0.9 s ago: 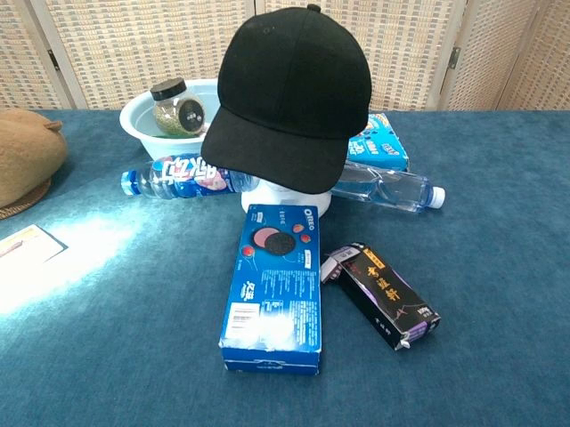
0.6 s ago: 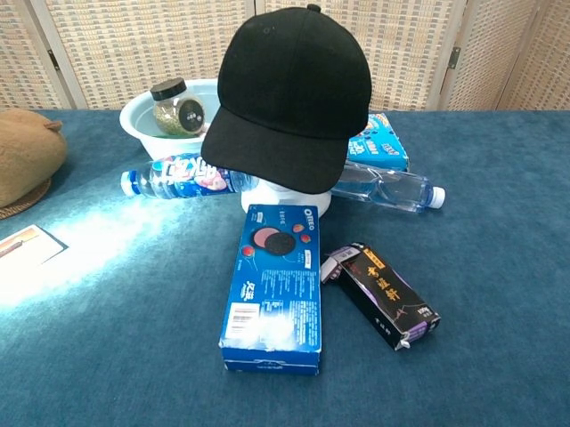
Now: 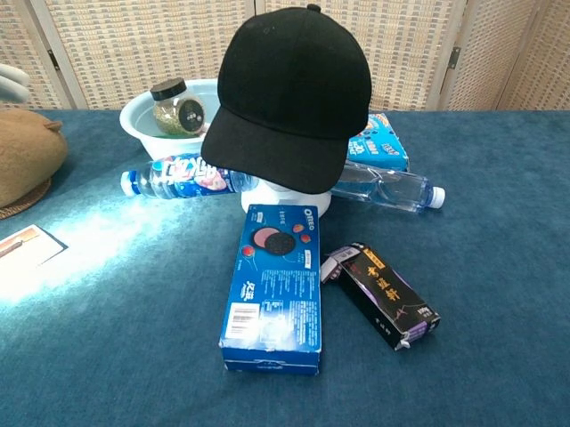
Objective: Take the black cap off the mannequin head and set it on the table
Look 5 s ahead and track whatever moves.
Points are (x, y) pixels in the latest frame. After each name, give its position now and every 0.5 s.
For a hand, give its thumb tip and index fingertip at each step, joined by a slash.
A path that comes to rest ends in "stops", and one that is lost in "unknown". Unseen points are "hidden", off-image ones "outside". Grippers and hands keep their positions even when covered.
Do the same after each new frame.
black baseball cap: (289, 101) (289, 101) (289, 101) (289, 101) (289, 101) (289, 99) (290, 87) (290, 69) (292, 55) (290, 48) (277, 37)
five-fingered robot hand: (0, 182)/(28, 96) (86, 214)/(141, 126) (160, 202)/(204, 130) (207, 194)/(242, 130) (241, 191)/(266, 135) (254, 182)/(276, 133) (246, 149)/(270, 118) (244, 111)/(264, 93) (261, 63)/(276, 39) (262, 13)/(274, 5) (250, 0)/(262, 0)

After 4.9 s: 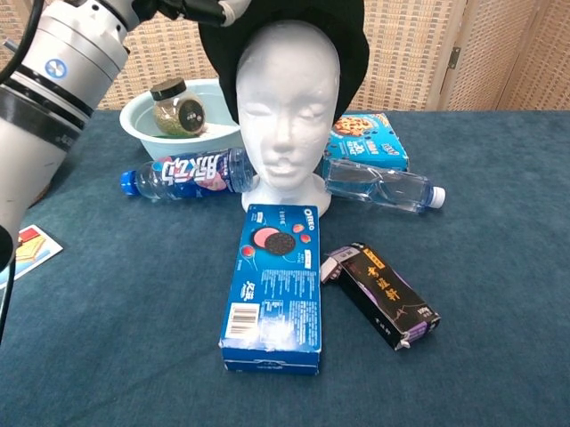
black baseball cap: (284, 39) (249, 28) (190, 21) (115, 49) (72, 89) (71, 143) (81, 173) (83, 189) (77, 211) (74, 221) (74, 221)
five-fingered robot hand: (250, 0)/(262, 0) outside outside outside outside (0, 160)/(20, 128) (4, 191)/(42, 157) (5, 237)/(67, 185) (0, 263)/(58, 187) (0, 271)/(37, 190) outside

